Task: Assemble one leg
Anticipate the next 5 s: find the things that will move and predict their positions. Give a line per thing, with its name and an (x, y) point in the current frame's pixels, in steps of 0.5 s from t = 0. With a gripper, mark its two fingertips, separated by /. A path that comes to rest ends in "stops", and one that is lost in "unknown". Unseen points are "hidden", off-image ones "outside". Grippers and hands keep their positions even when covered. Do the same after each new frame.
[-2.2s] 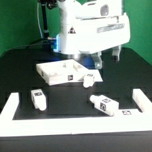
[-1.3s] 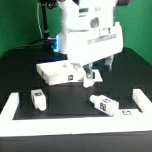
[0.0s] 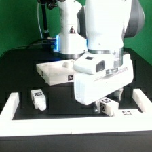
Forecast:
white table leg: (105, 104) (105, 105) (114, 93) (120, 83) (120, 78) (114, 71) (114, 73) (113, 75) (114, 77) stops
gripper: (97, 110)/(112, 102) (105, 111)/(114, 106) (108, 102)/(115, 99) (120, 85)/(128, 83) (121, 83)/(128, 81) (113, 75)/(121, 73) (110, 76)/(118, 75) (113, 80)/(121, 79) (111, 80)/(123, 79) (99, 71)/(117, 68) (96, 69)/(116, 67)

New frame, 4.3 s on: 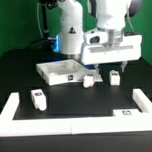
white table leg: (130, 115) (130, 115) (130, 115) (130, 115) (130, 115) (130, 115) (130, 115) (130, 115) (130, 115) (128, 115) (125, 114)
gripper: (103, 76)/(120, 74) (96, 69)/(116, 67) (95, 70)/(114, 67) (97, 77)/(117, 72) (98, 81)/(116, 76) (108, 96)/(123, 87) (113, 102)/(124, 93) (120, 105)/(130, 96) (125, 108)/(134, 99) (124, 111)/(133, 102) (122, 111)/(131, 103)

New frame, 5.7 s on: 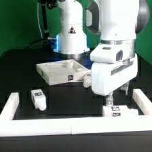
white table leg: (119, 112) (119, 112) (119, 112) (120, 112) (119, 110) (116, 106) (104, 91) (89, 83) (67, 72) (53, 71) (42, 74)
gripper: (112, 104)/(122, 97) (109, 105)/(118, 98) (103, 110)/(113, 102) (103, 115)/(113, 107) (104, 116)/(113, 109) (106, 115)/(111, 110) (87, 92)/(91, 89) (85, 91)/(89, 88) (47, 73)/(50, 70) (45, 73)/(49, 71) (25, 77)/(29, 74)

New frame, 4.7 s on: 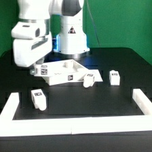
white table leg: (48, 71) (38, 76) (31, 80) (29, 83) (30, 85) stops
white square tabletop: (62, 72) (65, 72) (67, 72) stops
gripper: (35, 73)/(38, 70) (23, 80)/(27, 76) (17, 84)/(22, 80) (17, 86)/(22, 83) (16, 87)/(23, 82) (15, 77)/(28, 72) (25, 71)/(40, 68) (39, 69)/(57, 66) (46, 69)/(64, 67) (38, 64)/(56, 63) (35, 64)/(53, 63)

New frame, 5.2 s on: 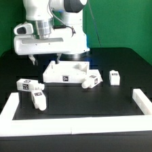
white table leg: (92, 81) (92, 81) (92, 81) (92, 81) (94, 82) (96, 82) (96, 82) (96, 82) (96, 82) hidden hidden
white square tabletop: (67, 72) (67, 72) (67, 72) (67, 72) (69, 64) (71, 56) (72, 55) (73, 63) (79, 71) (93, 85) (108, 99)
gripper: (37, 65)/(54, 64) (38, 73)/(55, 73) (39, 74)/(53, 74) (45, 74)/(47, 74) (47, 71)/(48, 71) (49, 53)/(50, 53) (46, 56)/(48, 56) (44, 67)/(46, 67) (44, 68)/(46, 68) (61, 88)/(64, 88) (75, 105)/(77, 105)

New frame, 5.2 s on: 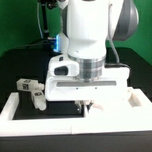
gripper: (81, 112)/(83, 112) (83, 113)/(85, 113) (80, 113)/(89, 113) (76, 105)/(101, 104) (93, 90)/(118, 89) (100, 84)/(124, 83) (105, 77)/(128, 76) (111, 78)/(133, 78) (114, 76)/(136, 75) (111, 74)/(131, 74) (112, 74)/(132, 74)

